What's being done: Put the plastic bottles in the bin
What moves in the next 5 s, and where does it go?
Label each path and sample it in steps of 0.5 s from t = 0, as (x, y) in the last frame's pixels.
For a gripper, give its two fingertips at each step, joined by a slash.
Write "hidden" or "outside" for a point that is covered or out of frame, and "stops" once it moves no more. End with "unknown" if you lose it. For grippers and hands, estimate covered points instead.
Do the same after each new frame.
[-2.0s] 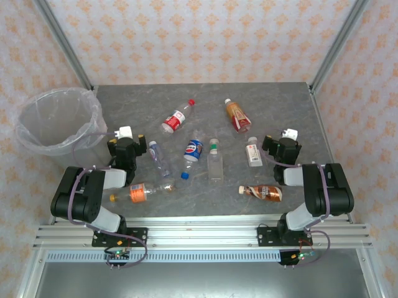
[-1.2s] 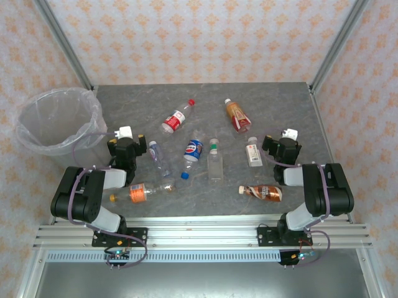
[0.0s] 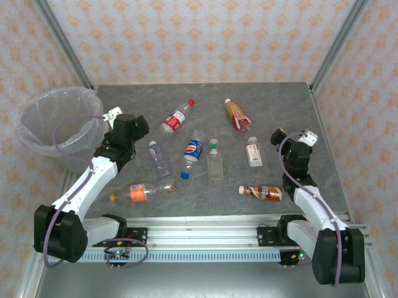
small clear bottle with pale blue cap: (159, 159) (159, 159) (159, 159) (161, 158) (166, 151) (158, 133) (135, 111) (88, 93) (52, 93) (59, 106) (65, 110)
robot's left gripper: (117, 131)/(139, 120) (126, 163)/(146, 149) (145, 163)/(166, 155) (153, 159)/(169, 153) (160, 150)/(169, 146) (153, 130)/(164, 126) (131, 108)/(143, 104) (79, 90)/(92, 83) (39, 95)/(50, 85) (52, 112)/(62, 103) (64, 122)/(74, 111)
robot's right gripper: (282, 130)/(300, 142) (278, 138)/(294, 151) (273, 138)/(289, 150) (276, 138)/(293, 150) (277, 138)/(295, 149) (267, 133)/(284, 144) (261, 129)/(276, 140) (244, 130)/(260, 137) (247, 130)/(262, 136) (249, 130)/(265, 137) (250, 133)/(266, 140)

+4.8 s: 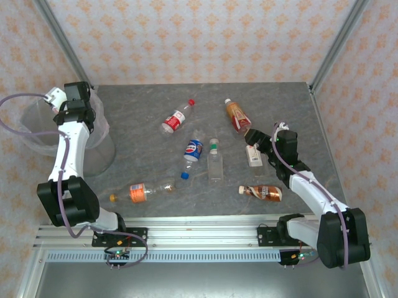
clear bottle with orange label: (144, 192) (144, 192) (144, 192) (144, 192) (144, 192) (144, 192) (144, 192) (144, 192) (143, 190) (140, 184) (141, 172)
robot's left gripper: (61, 119)/(71, 109) (65, 126)/(76, 113) (63, 123)/(78, 108) (80, 106)/(103, 91) (123, 146)/(142, 130) (125, 182)/(137, 159) (143, 201)/(150, 178) (142, 206)/(144, 183) (142, 204)/(143, 185) (137, 189)/(142, 174) (136, 184)/(143, 171)
robot's right gripper: (250, 132)/(266, 140) (250, 133)/(267, 141) (250, 133)/(267, 141) (250, 133)/(266, 141) (249, 133)/(265, 140) (249, 134)/(265, 141) (245, 142)/(261, 146) (222, 165)/(238, 157) (217, 171)/(233, 158) (217, 169)/(233, 156) (218, 166)/(234, 153)

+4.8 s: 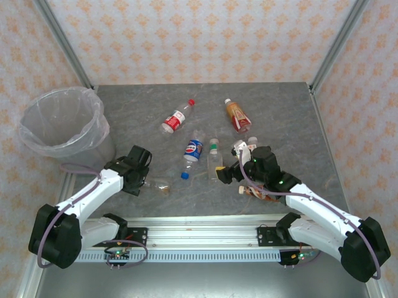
clear bottle with orange label: (139, 180) (144, 160) (149, 141) (148, 120) (132, 96) (101, 78) (53, 85) (52, 97) (68, 110) (76, 117) (80, 120)
bin with clear plastic liner: (67, 130) (67, 130) (67, 130) (67, 130) (67, 130) (67, 130) (67, 130) (67, 130) (71, 130) (75, 131) (76, 132)
robot's left gripper: (136, 187)/(141, 174) (147, 165)/(158, 155) (145, 141)/(159, 135) (140, 121)/(155, 117) (125, 91)/(142, 88) (92, 75)/(110, 68) (36, 87)/(52, 74) (47, 103)/(59, 91) (63, 120)/(75, 110) (73, 127)/(84, 117) (76, 132)/(89, 119)
robot's right gripper: (217, 168)/(233, 155) (221, 158)/(240, 146) (232, 147)/(254, 141) (238, 142)/(261, 141) (245, 139)/(268, 141) (250, 134)/(273, 139) (251, 133)/(274, 138) (250, 134)/(272, 139) (248, 135)/(270, 139) (243, 136)/(266, 139) (241, 136)/(264, 138)

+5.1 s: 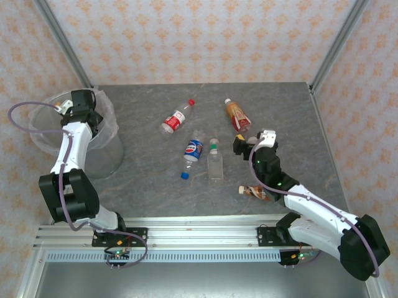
clear bottle with orange label: (81, 121) (82, 126) (83, 131) (84, 135) stops
clear bottle with white label: (255, 156) (255, 156) (255, 156) (255, 156) (255, 156) (256, 157) (259, 158) (252, 149) (244, 138) (216, 131) (197, 127)
robot's left gripper: (76, 133)/(89, 119) (76, 131)/(91, 114) (75, 120)/(93, 101) (91, 109)/(108, 92) (95, 105)/(111, 90) (104, 105)/(118, 88) (109, 103)/(123, 89) (116, 101)/(133, 90) (137, 101)/(155, 94) (164, 106)/(183, 103) (183, 118)/(202, 115)
robot's right gripper: (241, 136)/(263, 138) (240, 136)/(263, 138) (255, 141)/(277, 148) (256, 155)/(277, 161) (248, 159)/(269, 165) (250, 164)/(268, 169) (252, 166)/(267, 170) (254, 160)/(267, 164) (241, 147)/(254, 149) (210, 146)/(223, 143) (190, 142)/(202, 136)

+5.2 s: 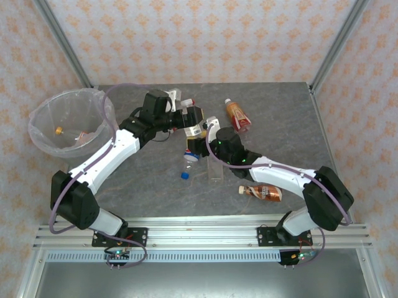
clear bottle with white label: (193, 125) (193, 124) (192, 123) (187, 121) (162, 109) (134, 99) (104, 98) (78, 100) (73, 114) (67, 124) hidden
robot's left gripper: (183, 118)/(201, 114) (186, 117)/(201, 114) (190, 117)/(199, 116) (184, 116)/(193, 115) (154, 98)/(166, 97) (124, 83)/(138, 83) (90, 81)/(105, 78) (62, 98)/(76, 92) (59, 117)/(69, 111) (55, 130)/(66, 122) (57, 137)/(70, 127)
robot's right gripper: (189, 139)/(201, 134) (187, 136)/(199, 132) (187, 136)/(198, 132) (188, 138)/(206, 131) (209, 130)/(230, 130) (224, 130)/(245, 136) (230, 131)/(249, 139) (229, 132)/(248, 140) (226, 130)/(247, 137) (226, 131)/(246, 138) (225, 133)/(245, 139)

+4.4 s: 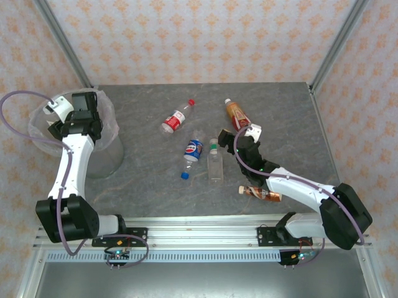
clear bottle with white label: (67, 124) hidden hidden hidden hidden (79, 145) stops
brown coffee bottle: (261, 192) (261, 192) (261, 192) (261, 192) (261, 192) (261, 192) (261, 192) (261, 192) (262, 192) (264, 187) (262, 171)
robot's left gripper: (53, 129)/(64, 121) (56, 136)/(69, 126) (60, 134)/(76, 121) (68, 123)/(90, 107) (104, 105)/(127, 94) (115, 101)/(137, 93) (119, 103)/(140, 95) (120, 104)/(141, 96) (122, 105)/(143, 97) (124, 105)/(145, 97) (128, 104)/(148, 97)
robot's right gripper: (226, 131)/(246, 137) (225, 133)/(245, 139) (224, 133)/(245, 139) (232, 135)/(252, 143) (259, 143)/(277, 157) (279, 163)/(289, 186) (271, 186)/(273, 208) (272, 184)/(272, 204) (272, 189)/(272, 203) (276, 184)/(276, 196) (276, 160)/(278, 172)

